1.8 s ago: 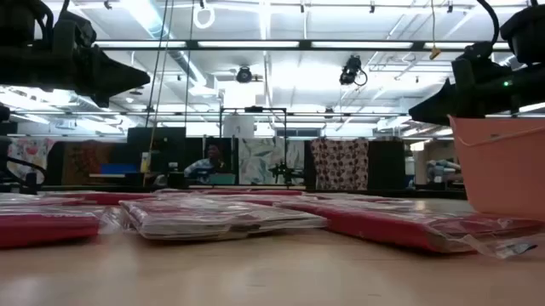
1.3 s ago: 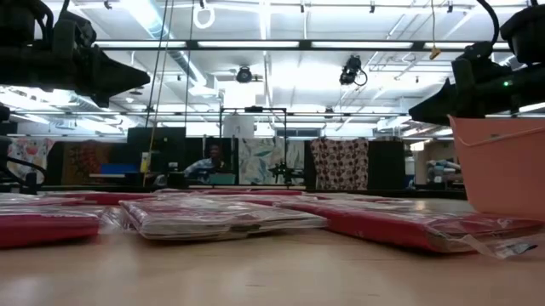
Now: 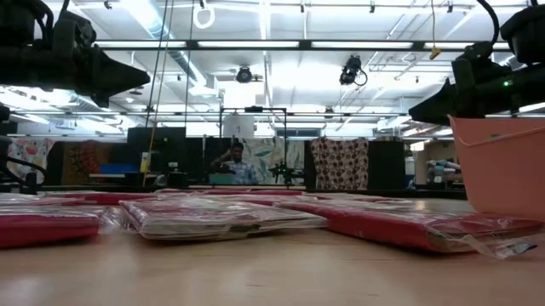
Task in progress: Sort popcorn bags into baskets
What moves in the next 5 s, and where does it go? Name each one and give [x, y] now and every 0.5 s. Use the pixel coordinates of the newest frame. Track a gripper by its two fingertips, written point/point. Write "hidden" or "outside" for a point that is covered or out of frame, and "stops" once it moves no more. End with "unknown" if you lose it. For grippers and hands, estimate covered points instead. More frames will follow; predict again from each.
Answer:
red wrapped popcorn bag: [192, 192] [192, 192] [192, 192] [192, 192] [192, 192] [192, 192] [192, 192] [192, 192] [191, 192] [192, 188] [202, 180]
robot's left gripper: [149, 81]/[149, 79] [146, 44]/[145, 41] [171, 78]/[169, 73] [185, 132]/[185, 130] [195, 154]/[200, 155] [199, 178]/[203, 185] [192, 186]/[192, 196] [184, 189]/[184, 200] [179, 196]/[179, 199] [180, 197]/[180, 197] [192, 175]/[192, 175]

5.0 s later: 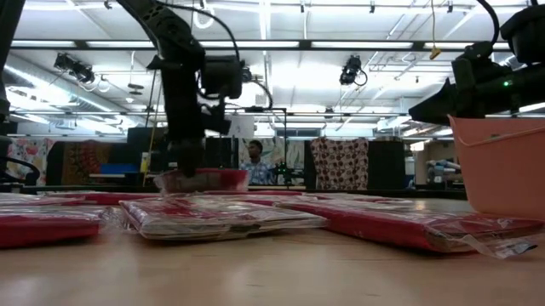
red wrapped popcorn bag: [202, 180] [255, 149] [306, 107] [355, 63] [405, 44] [451, 27] [481, 15] [508, 45] [530, 68] hidden hidden
robot's left gripper: [192, 175]/[192, 175] [225, 149]/[225, 149] [286, 107]/[286, 107] [322, 59]/[322, 59] [363, 52]/[363, 52] [404, 37]/[404, 37] [437, 14]/[437, 15] [497, 17]/[498, 18] [518, 54]/[521, 58] [441, 76]/[440, 82] [298, 162]/[295, 167]
robot's right gripper: [408, 113]/[411, 118] [408, 111]/[411, 117] [408, 111]/[411, 117] [408, 111]/[411, 117] [406, 108]/[409, 114] [405, 107]/[408, 113] [405, 105]/[408, 111] stops

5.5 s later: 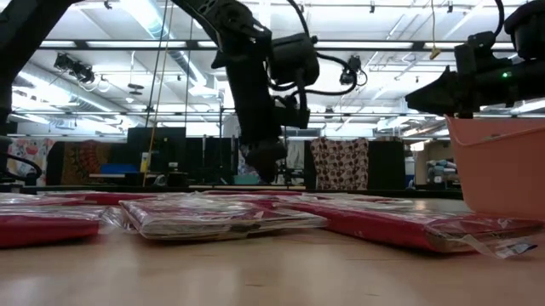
red wrapped popcorn bag: [252, 195] [250, 195] [245, 195] [261, 179] [319, 132] [419, 56] [497, 35] [515, 75] hidden hidden hidden
robot's left gripper: [270, 174]/[272, 181] [251, 184]/[256, 195] [243, 189]/[248, 201] [257, 182]/[257, 182] [298, 117]/[298, 116] [394, 25]/[394, 25] [471, 6]/[471, 6] [521, 33]/[522, 34] [501, 62]/[505, 71] [355, 119]/[351, 123] [213, 157]/[204, 161]

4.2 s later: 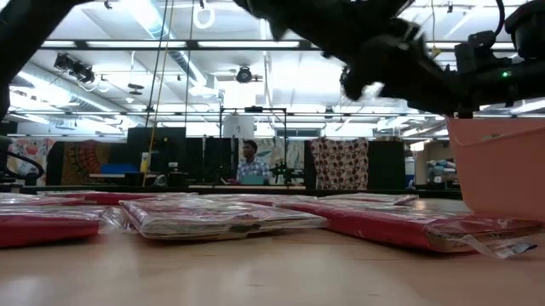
red wrapped popcorn bag: [104, 198] [104, 198] [104, 198] [104, 198] [104, 198] [154, 168] [203, 138] [253, 108] [337, 87] [422, 65] [506, 44]
robot's left gripper: [451, 85]/[450, 93] [281, 148]/[275, 151] [173, 155]/[164, 159] [125, 171]/[112, 186] [117, 185]/[105, 199] [105, 200]/[105, 200] [153, 141]/[153, 142] [242, 91]/[242, 91] [325, 47]/[325, 47] outside [470, 25]/[470, 25]

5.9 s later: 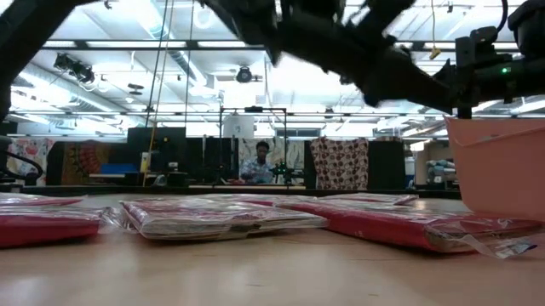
robot's left gripper: [434, 83]/[438, 87] [329, 72]/[331, 75] [262, 49]/[263, 50] [235, 38]/[236, 37] [209, 43]/[210, 42] [178, 46]/[179, 45] [171, 53]/[172, 52] [171, 64]/[172, 63] stops
robot's right gripper: [404, 92]/[406, 99] [404, 91]/[406, 98] [404, 90]/[406, 97] [403, 90]/[405, 97] [404, 64]/[404, 73] [378, 80]/[380, 86] [352, 121]/[354, 124] [364, 162]/[363, 162] [376, 208]/[368, 204] [341, 179]/[350, 178] [308, 183]/[309, 173]

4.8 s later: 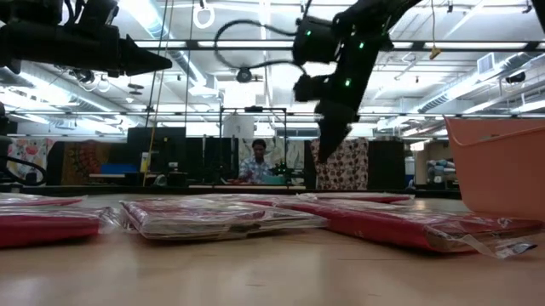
red wrapped popcorn bag: [358, 198] [358, 198] [358, 198] [362, 194] [384, 173] [406, 153] [425, 84] [493, 27] [540, 17] hidden hidden
robot's left gripper: [171, 64]/[172, 64] [171, 69]/[172, 68] [171, 71]/[172, 70] [171, 70]/[172, 70] [171, 72]/[172, 72] [171, 70]/[172, 70] [169, 46]/[171, 46] [166, 30]/[168, 31] stops
robot's right gripper: [319, 164]/[322, 161] [312, 201]/[312, 182] [314, 203]/[315, 187] [320, 203]/[320, 199] [337, 171]/[337, 170] [370, 111]/[370, 111] [393, 32]/[393, 32] outside outside outside [529, 80]/[539, 81]

